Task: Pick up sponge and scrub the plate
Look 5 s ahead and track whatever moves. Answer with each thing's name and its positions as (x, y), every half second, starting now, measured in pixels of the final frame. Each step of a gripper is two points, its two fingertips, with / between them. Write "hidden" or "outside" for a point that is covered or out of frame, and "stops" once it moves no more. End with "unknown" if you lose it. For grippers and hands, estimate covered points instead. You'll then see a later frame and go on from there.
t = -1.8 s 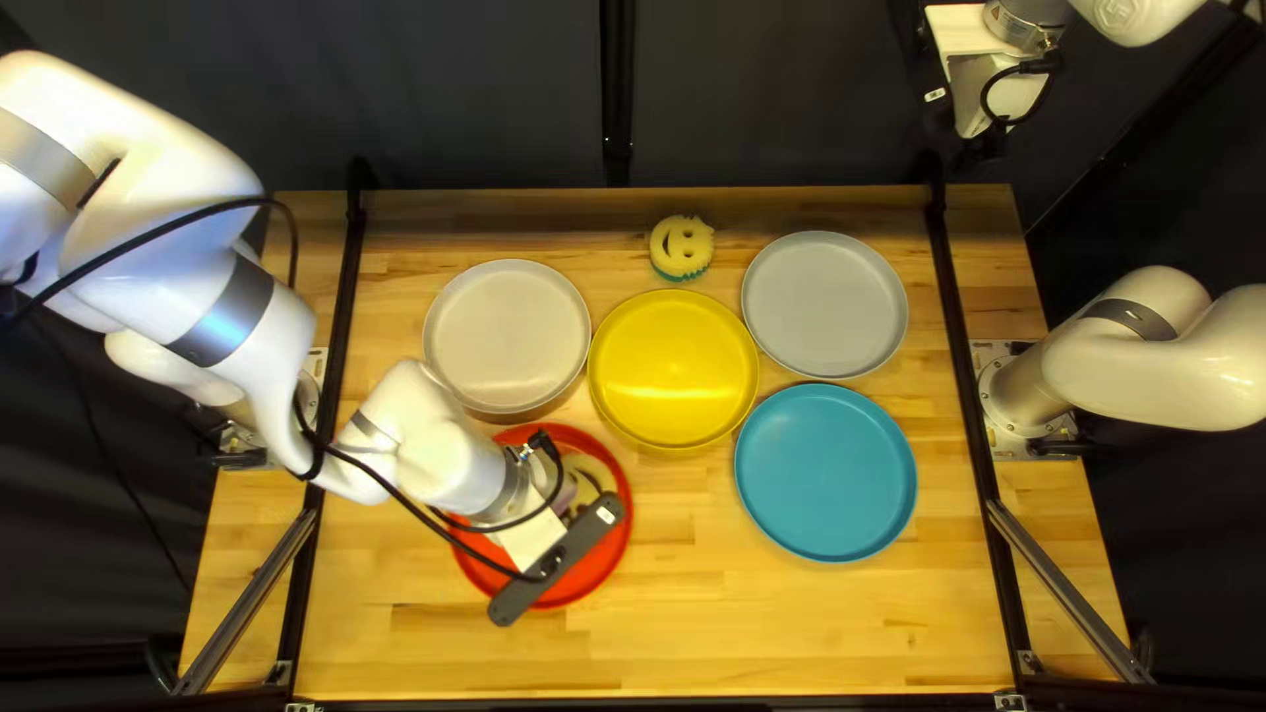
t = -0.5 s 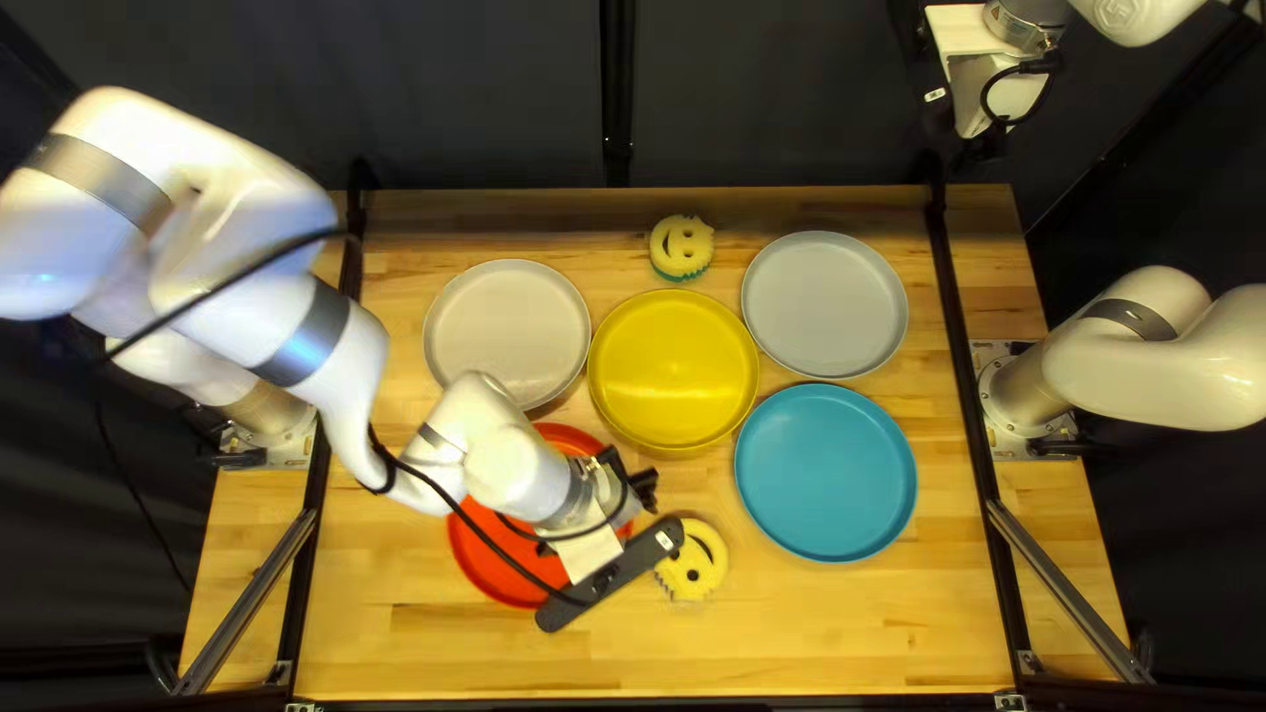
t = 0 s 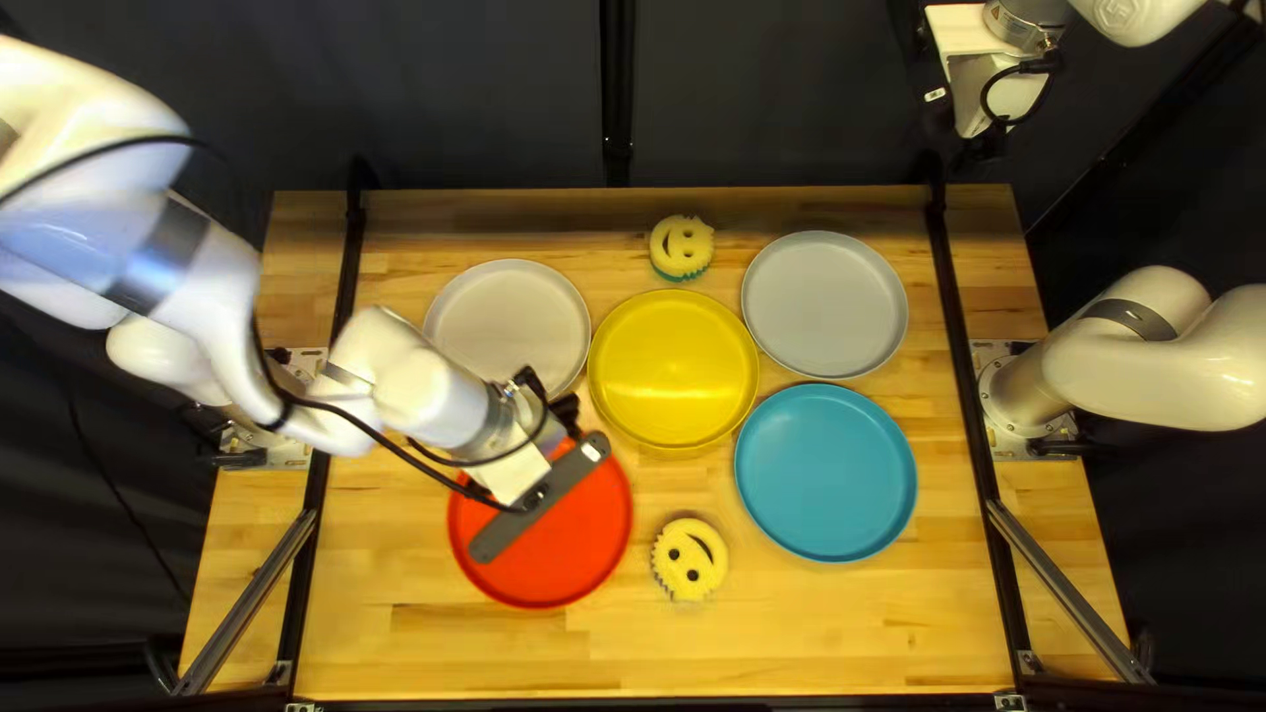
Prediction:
robot's left gripper: (571, 435)/(518, 482) (490, 329)/(441, 386) (428, 198)/(386, 264) (427, 221)/(385, 290) (427, 221)/(385, 290) (427, 221)/(385, 290) (446, 188)/(406, 257) (394, 154)/(358, 223) stops
robot's right gripper: (960, 172)/(940, 114) (960, 172)/(940, 114) (960, 172)/(940, 114) (960, 172)/(940, 114) (960, 172)/(940, 114) (960, 172)/(940, 114) (960, 172)/(940, 114) (960, 172)/(940, 114) (959, 173)/(940, 114) (893, 192)/(883, 134) (820, 209)/(822, 154)

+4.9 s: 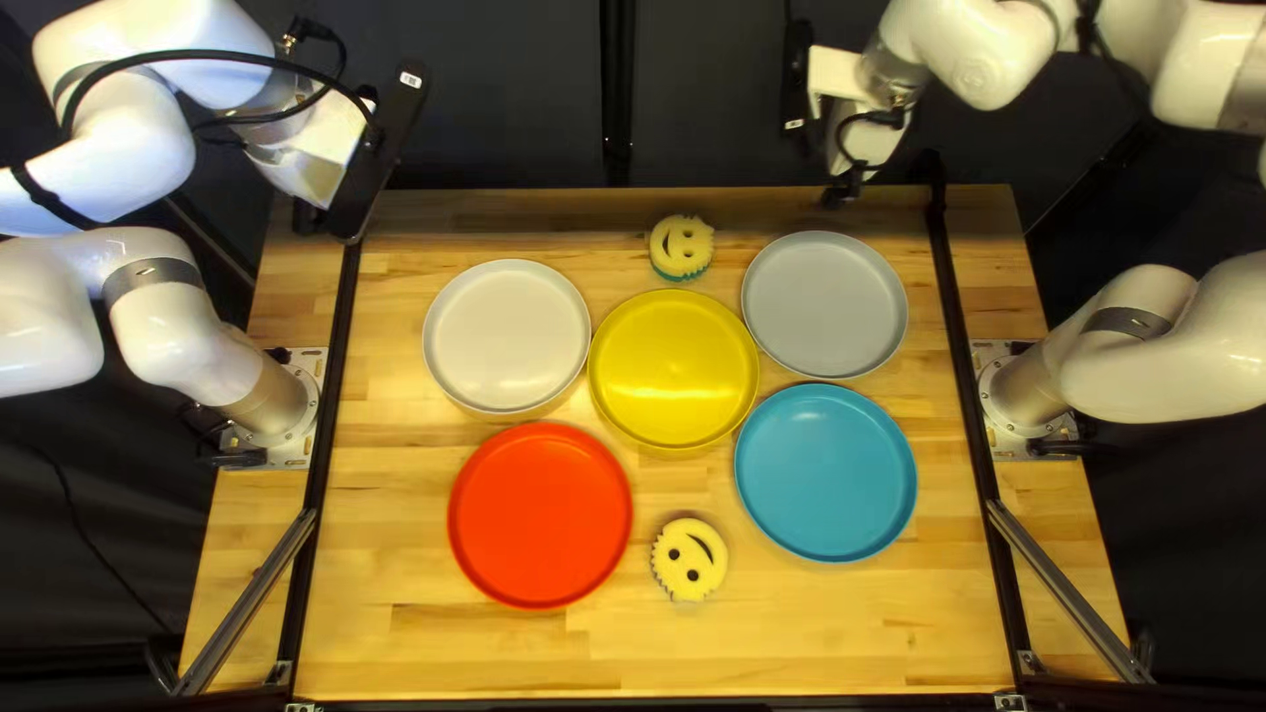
yellow and blue smiley sponge: (680, 247) (680, 247) (680, 247) (680, 247) (680, 247) (680, 247) (686, 243) (699, 248) (705, 282) (708, 310) (698, 324)
robot's right gripper: (831, 206)/(832, 151) (814, 211)/(816, 157) (763, 210)/(772, 163) (726, 220)/(740, 176) (699, 233)/(712, 190) (696, 237)/(707, 194) (701, 221)/(701, 221) (724, 214)/(724, 214) (728, 253)/(728, 253) (723, 279)/(723, 279) (708, 298)/(708, 298)

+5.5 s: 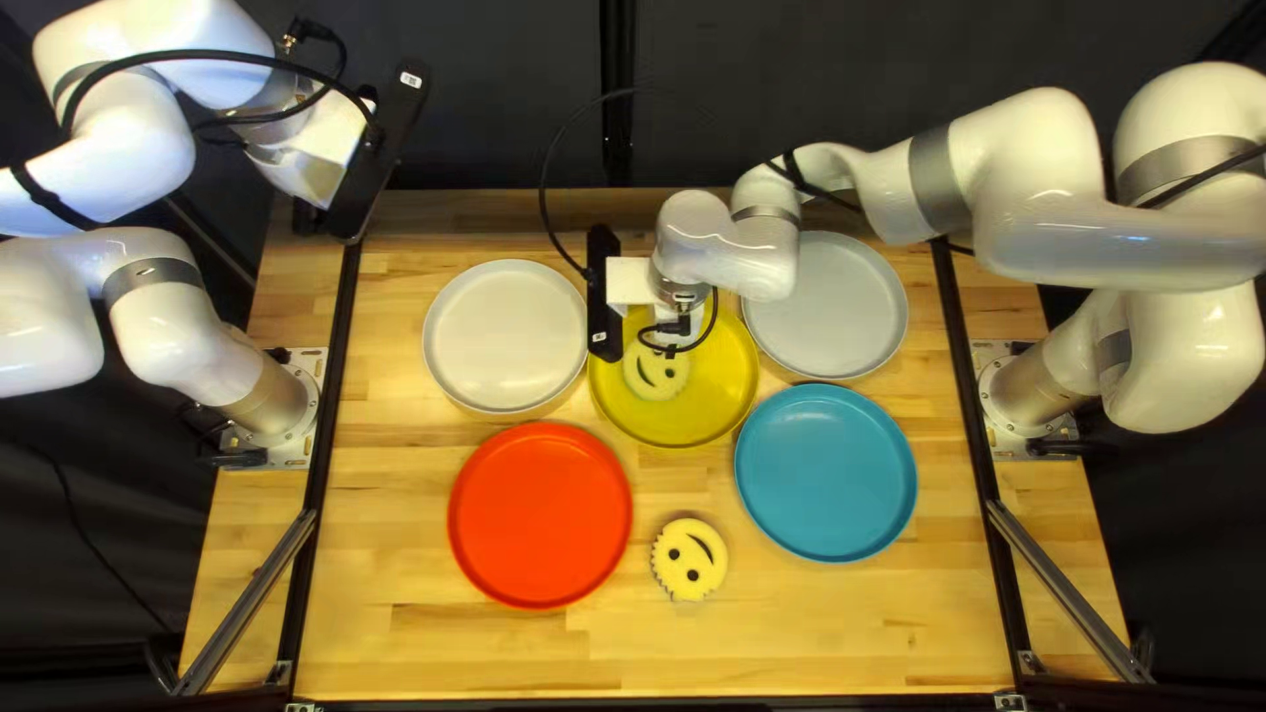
yellow and blue smiley sponge: (655, 368) (641, 351) (641, 373) (647, 359) (656, 338) (665, 381) (672, 360) (684, 345) (696, 367) (694, 341) (703, 354)
robot's right gripper: (666, 338)/(666, 338) (651, 319)/(651, 319) (649, 341)/(649, 341) (656, 324)/(656, 324) (663, 306)/(663, 306) (674, 355)/(674, 355) (679, 326)/(679, 326) (690, 316)/(690, 316) (705, 347)/(705, 347) (700, 308)/(700, 308) (709, 321)/(709, 321)

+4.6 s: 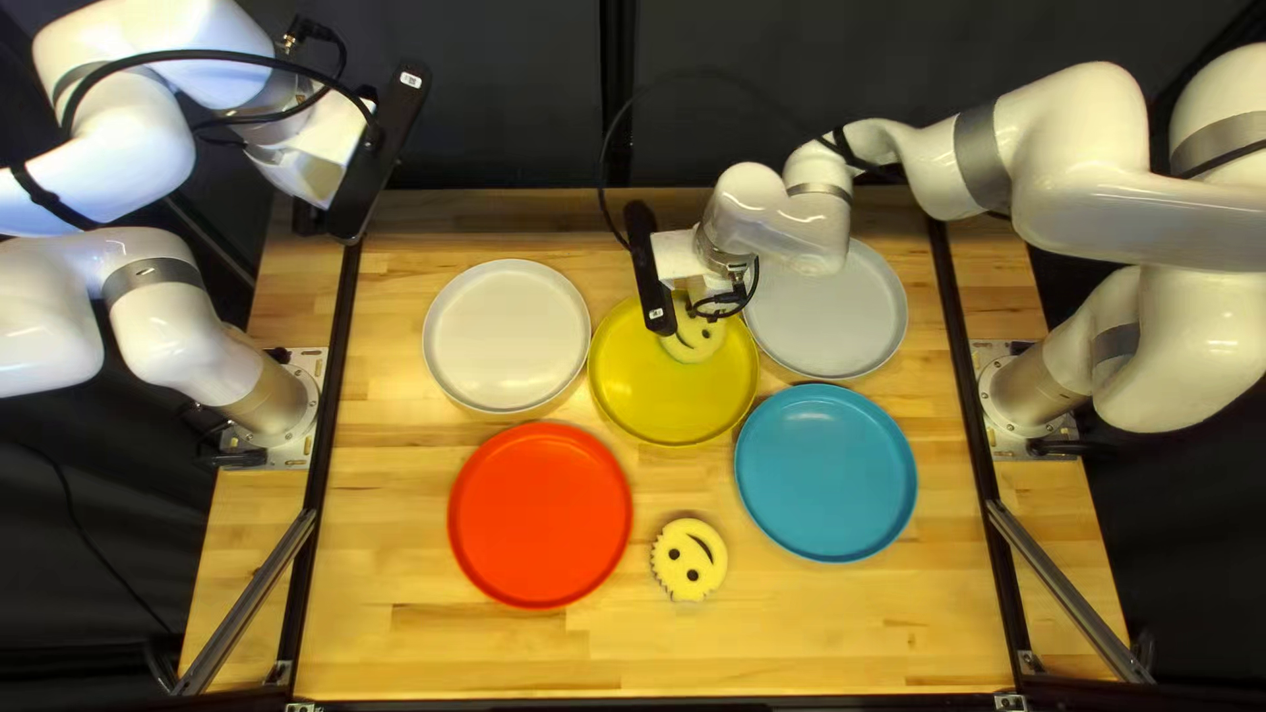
yellow and blue smiley sponge: (692, 330) (706, 361) (698, 349) (690, 337) (688, 347) (686, 358) (687, 368) (691, 376) (696, 385) (680, 377) (663, 368)
robot's right gripper: (699, 302)/(699, 302) (714, 334)/(714, 334) (710, 330)/(710, 330) (692, 305)/(692, 305) (702, 336)/(702, 336) (694, 352)/(694, 352) (681, 314)/(681, 314) (690, 323)/(690, 323) (700, 354)/(700, 354) (667, 324)/(667, 324) (659, 317)/(659, 317)

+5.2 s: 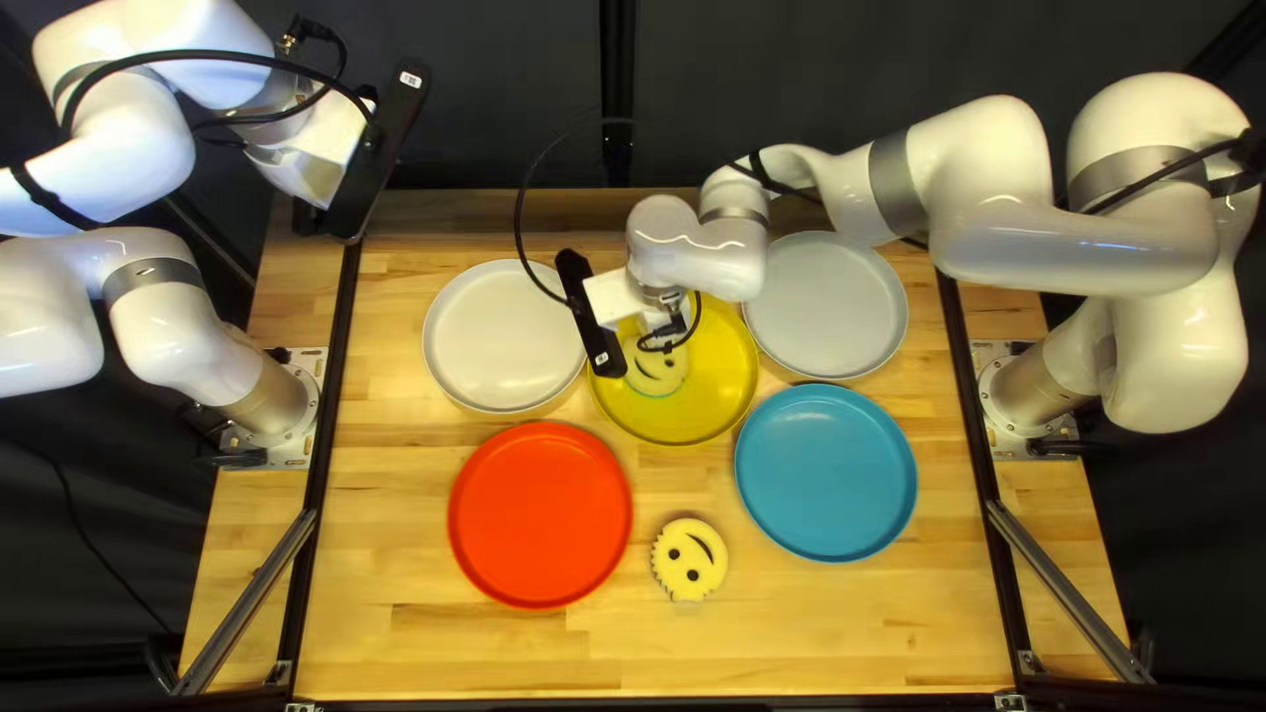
yellow and blue smiley sponge: (655, 364) (645, 371) (645, 349) (653, 370) (656, 366) (657, 342) (664, 360) (673, 386) (670, 336) (681, 349) (696, 375)
robot's right gripper: (656, 335)/(656, 335) (644, 347)/(644, 347) (646, 314)/(646, 314) (653, 337)/(653, 337) (656, 348)/(656, 348) (656, 306)/(656, 306) (669, 319)/(669, 319) (674, 355)/(674, 355) (671, 302)/(671, 302) (683, 326)/(683, 326) (699, 348)/(699, 348)

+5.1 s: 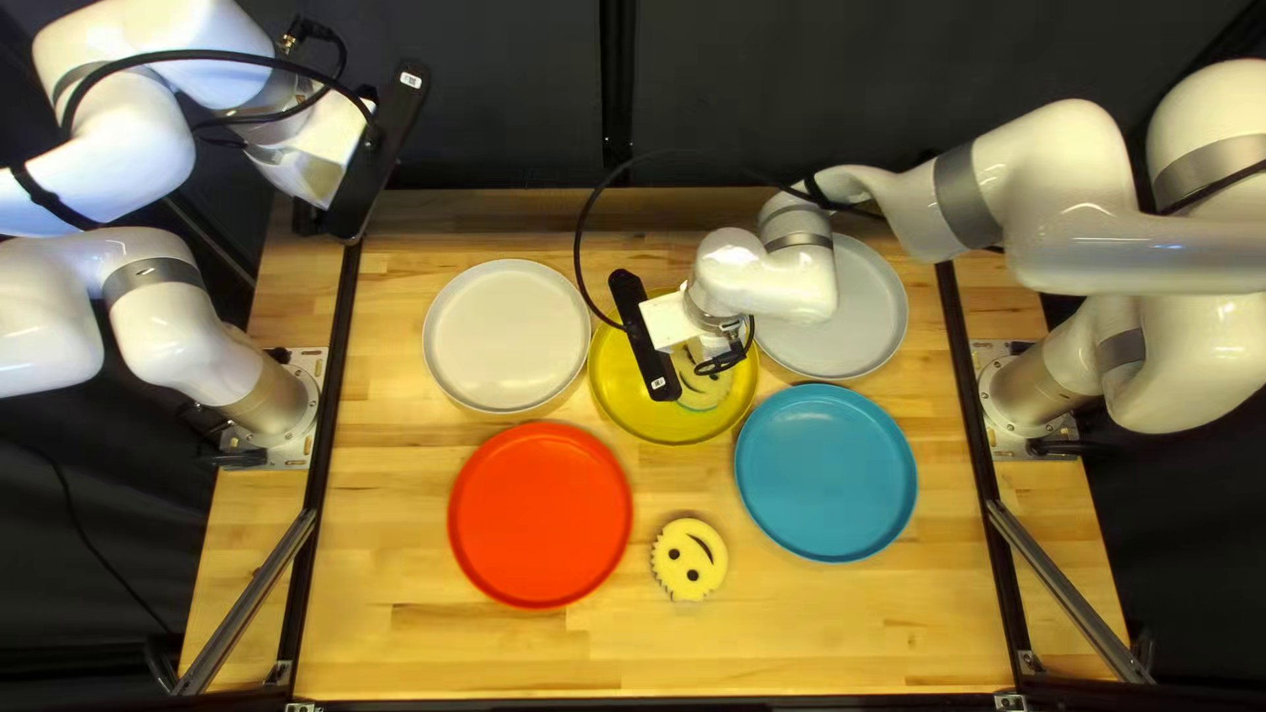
yellow and blue smiley sponge: (698, 380) (658, 387) (675, 386) (707, 372) (668, 362) (655, 353) (695, 346) (684, 338) (660, 335) (683, 338) (710, 344)
robot's right gripper: (700, 348)/(700, 348) (659, 355)/(659, 355) (672, 352)/(672, 352) (714, 340)/(714, 340) (664, 332)/(664, 332) (654, 320)/(654, 320) (703, 317)/(703, 317) (688, 307)/(688, 307) (656, 304)/(656, 304) (684, 308)/(684, 308) (710, 314)/(710, 314)

